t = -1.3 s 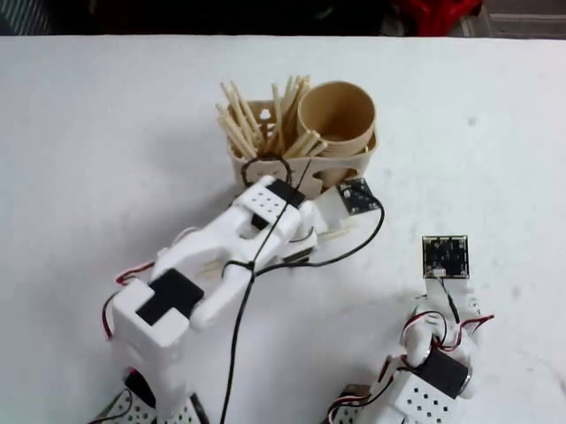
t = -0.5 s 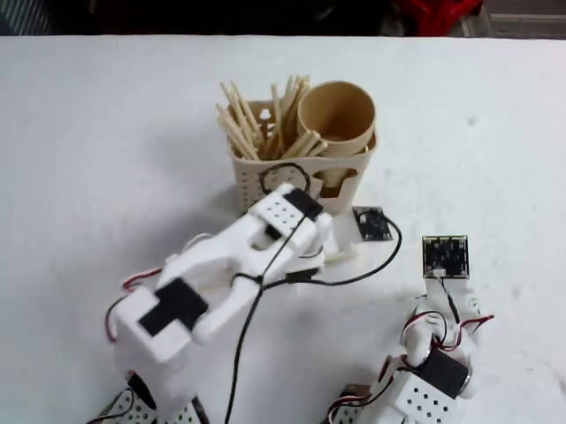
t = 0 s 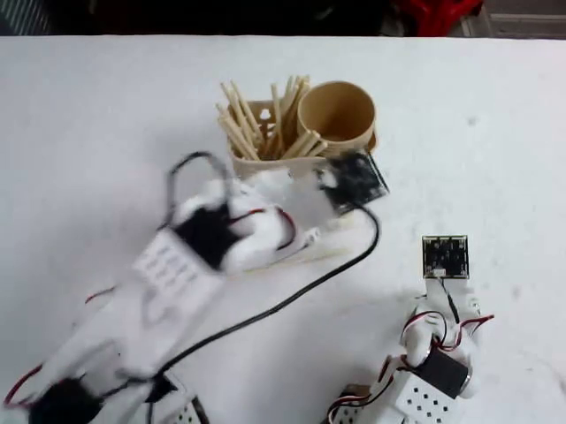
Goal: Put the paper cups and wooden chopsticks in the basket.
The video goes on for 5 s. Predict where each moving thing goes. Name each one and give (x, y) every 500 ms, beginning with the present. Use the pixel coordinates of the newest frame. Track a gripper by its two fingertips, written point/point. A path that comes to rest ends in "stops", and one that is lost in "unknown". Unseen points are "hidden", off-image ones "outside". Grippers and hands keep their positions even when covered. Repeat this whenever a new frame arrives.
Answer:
wooden chopstick: (277, 265) (277, 265) (278, 265) (278, 265) (277, 264) (277, 263) (279, 261) hidden (322, 64) (314, 76) (301, 96)
left gripper: (288, 221)/(294, 230) (288, 231)/(292, 243) (288, 241)/(291, 257) (287, 249)/(289, 267) (282, 247)/(285, 263) (281, 247)/(285, 263) (288, 251)/(291, 263) (291, 213)/(295, 221) (311, 105)/(319, 113) (316, 84)/(325, 94) (301, 139)/(309, 153)

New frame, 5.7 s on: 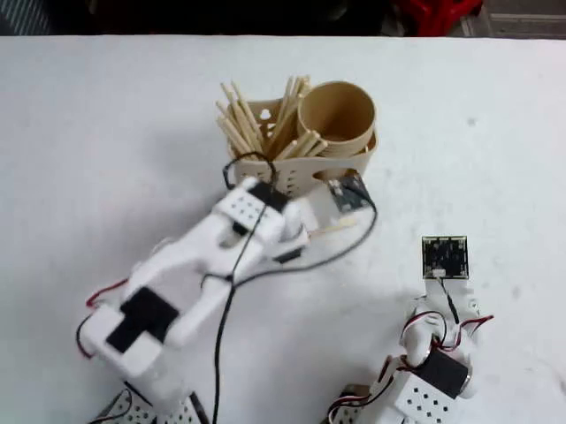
wooden chopstick: (277, 240) (277, 240) (289, 263) (287, 266) (272, 239) (270, 154) (268, 68) hidden hidden (262, 131) (262, 131)
wooden chopstick: (280, 244) (280, 244) (288, 268) (287, 271) (283, 264) (283, 264) (283, 264) (283, 264) (283, 264) (283, 264) (282, 257)
left gripper: (279, 217)/(287, 237) (274, 231)/(279, 246) (285, 256)/(287, 267) (285, 260)/(287, 268) (282, 231)/(286, 238) (274, 142)/(282, 148) (266, 53)/(278, 57) (263, 73)/(277, 79) (261, 119)/(277, 130) (295, 240)/(301, 257) (286, 249)/(289, 260)

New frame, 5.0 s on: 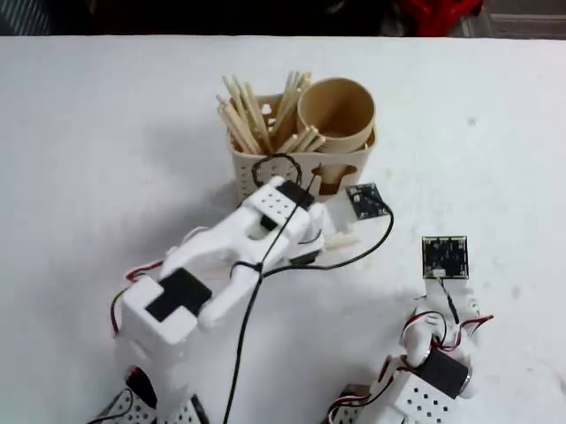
wooden chopstick: (282, 257) hidden hidden hidden hidden (256, 66) (256, 84) (256, 129) stops
left gripper: (286, 249)/(289, 260) (290, 239)/(294, 248) (295, 229)/(299, 237) (289, 186)/(295, 192) (268, 93)/(277, 97) (247, 1)/(259, 3) (250, 0)/(262, 4) (250, 34)/(264, 38) (219, 90)/(228, 92) (194, 145)/(201, 145) (175, 190)/(180, 189)

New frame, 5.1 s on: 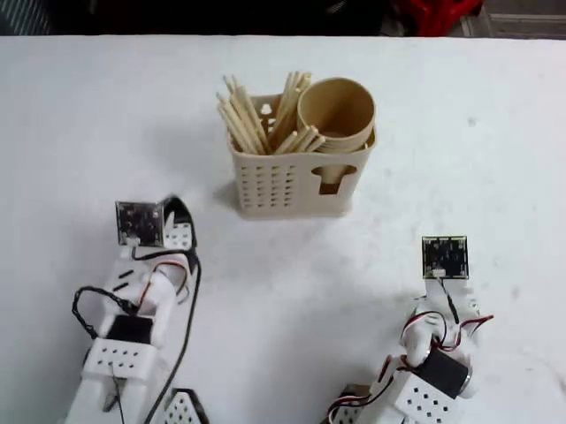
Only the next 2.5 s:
left gripper: (170, 196)/(175, 195) (164, 185)/(170, 185) (118, 170)/(123, 170) (128, 172)/(133, 172) (122, 193)/(127, 193) (140, 235)/(146, 235)
right gripper: (433, 299)/(440, 299) (433, 299)/(440, 299) (433, 299)/(440, 299) (391, 290)/(398, 288) (384, 292)/(391, 291) (384, 292)/(391, 291)

